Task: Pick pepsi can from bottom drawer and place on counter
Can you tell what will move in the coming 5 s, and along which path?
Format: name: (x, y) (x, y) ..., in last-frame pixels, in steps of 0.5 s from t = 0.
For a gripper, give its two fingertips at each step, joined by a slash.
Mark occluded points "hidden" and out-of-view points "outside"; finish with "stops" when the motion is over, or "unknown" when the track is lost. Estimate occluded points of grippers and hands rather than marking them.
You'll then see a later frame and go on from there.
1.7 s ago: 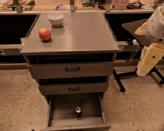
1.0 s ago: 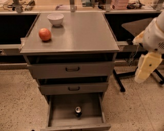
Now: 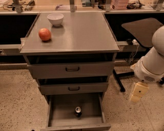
robot gripper: (132, 103)/(130, 67) (114, 112)/(114, 79) (107, 115)/(108, 83) (102, 114)/(104, 84) (89, 117)/(93, 90) (82, 119)/(86, 94) (80, 121)/(84, 96) (80, 121)/(84, 97) (79, 118)/(83, 94) (78, 119)/(81, 97) (77, 121)/(79, 100)

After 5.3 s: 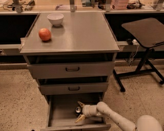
blue pepsi can: (78, 112) (78, 112) (78, 113) (78, 112) (78, 111) (85, 105) (94, 95) (93, 93) (90, 86) (86, 70) (88, 57)
robot gripper: (76, 122)/(78, 102) (75, 118)/(77, 104) (73, 115)/(76, 106) (73, 114)/(75, 106) (74, 114)/(75, 106) (82, 109)/(83, 100) (92, 101)/(90, 91) (91, 99)/(89, 88) (88, 94)/(85, 82) (84, 78)/(78, 66) (85, 62)/(79, 52)

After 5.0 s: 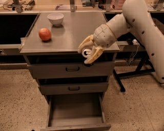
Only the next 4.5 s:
blue pepsi can: (88, 57) (88, 53) (83, 48) (79, 44) (75, 40) (73, 36) (73, 33) (76, 31) (78, 32) (79, 33)
robot gripper: (85, 62)/(79, 52) (85, 58)/(80, 46) (79, 53)/(76, 41) (75, 46)/(73, 35) (70, 39)/(70, 30) (66, 33)/(68, 25) (64, 28)/(68, 22) (67, 25)/(71, 20) (70, 25)/(73, 21) (72, 25)/(75, 21)

